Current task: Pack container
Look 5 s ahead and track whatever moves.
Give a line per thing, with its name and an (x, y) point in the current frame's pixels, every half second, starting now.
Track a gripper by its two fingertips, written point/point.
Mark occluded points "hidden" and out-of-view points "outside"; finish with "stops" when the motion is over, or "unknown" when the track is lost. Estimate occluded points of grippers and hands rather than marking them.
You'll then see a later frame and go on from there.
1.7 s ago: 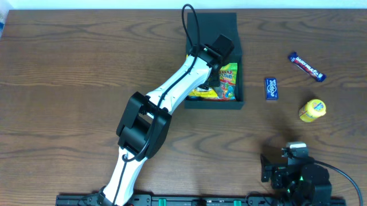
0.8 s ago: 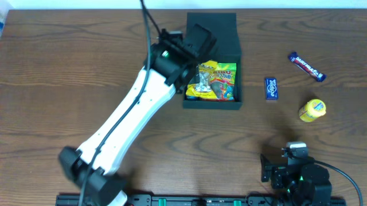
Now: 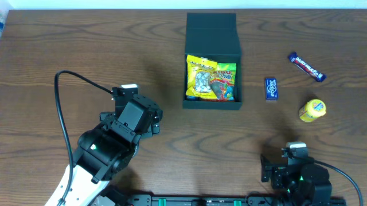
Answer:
right gripper: (262, 155)/(300, 156) (264, 154)/(302, 155) (267, 154)/(304, 154) (268, 140)/(307, 141) (268, 117)/(310, 119) (264, 109)/(307, 111) (282, 108)/(321, 116) (301, 105)/(335, 119) (311, 104)/(342, 121) (307, 104)/(338, 121) (302, 104)/(334, 121)

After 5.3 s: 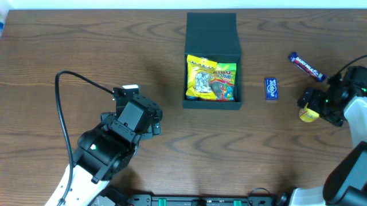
yellow candy bottle: (312, 110) (311, 110) (311, 110) (309, 110) (306, 110) (292, 112) (259, 117) (242, 100) (239, 91) (237, 91) (234, 91)
right gripper: (300, 104)/(331, 121) (300, 105)/(325, 120) (302, 107)/(318, 117) (302, 107)/(316, 117) (299, 107)/(313, 117) (285, 109)/(299, 119) (255, 114)/(268, 124) (236, 95)/(253, 100) (231, 86)/(249, 89) (228, 86)/(246, 89) (226, 88)/(244, 90)

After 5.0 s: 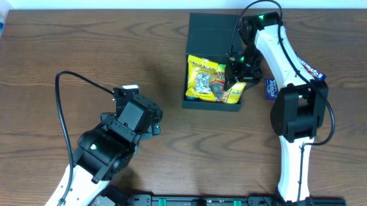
yellow candy bottle: (234, 91) (234, 91) (233, 91) (232, 91) (233, 91) (232, 91) (231, 90) (231, 87) (231, 81) (231, 77) (231, 77)
right gripper: (226, 88)/(244, 90) (226, 88)/(244, 90) (224, 88)/(246, 89) (221, 87)/(249, 86) (229, 79)/(262, 78) (221, 87)/(254, 84) (212, 94)/(247, 90) (212, 98)/(248, 93) (224, 94)/(261, 90) (245, 101)/(285, 102) (269, 111)/(307, 120)

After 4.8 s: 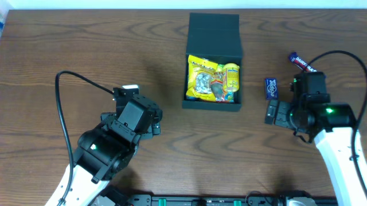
blue Eclipse gum pack: (271, 89) (271, 89) (271, 89) (271, 89) (271, 89) (269, 89) (267, 89) (267, 90) (268, 92) (256, 92) (235, 92)
right gripper: (267, 116)/(307, 124) (272, 105)/(306, 114) (265, 100)/(299, 105) (259, 94)/(292, 97) (252, 89)/(284, 88) (256, 90)/(280, 89) (259, 91)/(275, 91) (261, 92)/(274, 92) (261, 93)/(275, 93) (249, 93)/(263, 94) (229, 92)/(242, 94)

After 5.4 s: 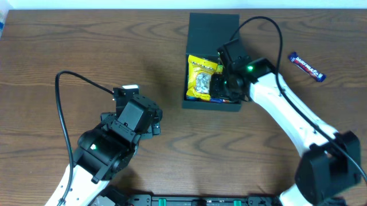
right gripper: (212, 92)/(226, 94) (212, 86)/(226, 88) (213, 87)/(227, 89) (213, 89)/(226, 91) (212, 90)/(227, 92) (208, 90)/(235, 94) (235, 93)/(274, 86) (287, 73)/(321, 58) (301, 71)/(324, 52) (309, 71)/(327, 50) (303, 74)/(320, 54)

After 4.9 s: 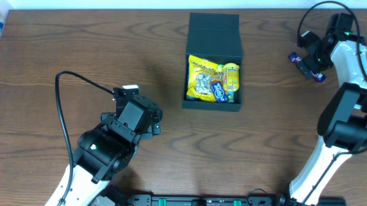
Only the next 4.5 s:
Dairy Milk chocolate bar: (307, 67) (307, 67) (307, 67) (306, 68) (304, 68) (284, 58) (272, 51) hidden hidden (212, 64)
right gripper: (304, 73)/(321, 54) (299, 76)/(315, 57) (300, 74)/(313, 60) (303, 71)/(309, 65) (302, 71)/(307, 65) (281, 61)/(287, 55) (253, 57)/(257, 50) (218, 59)/(219, 51) (214, 61)/(215, 54) (212, 67)/(214, 60)

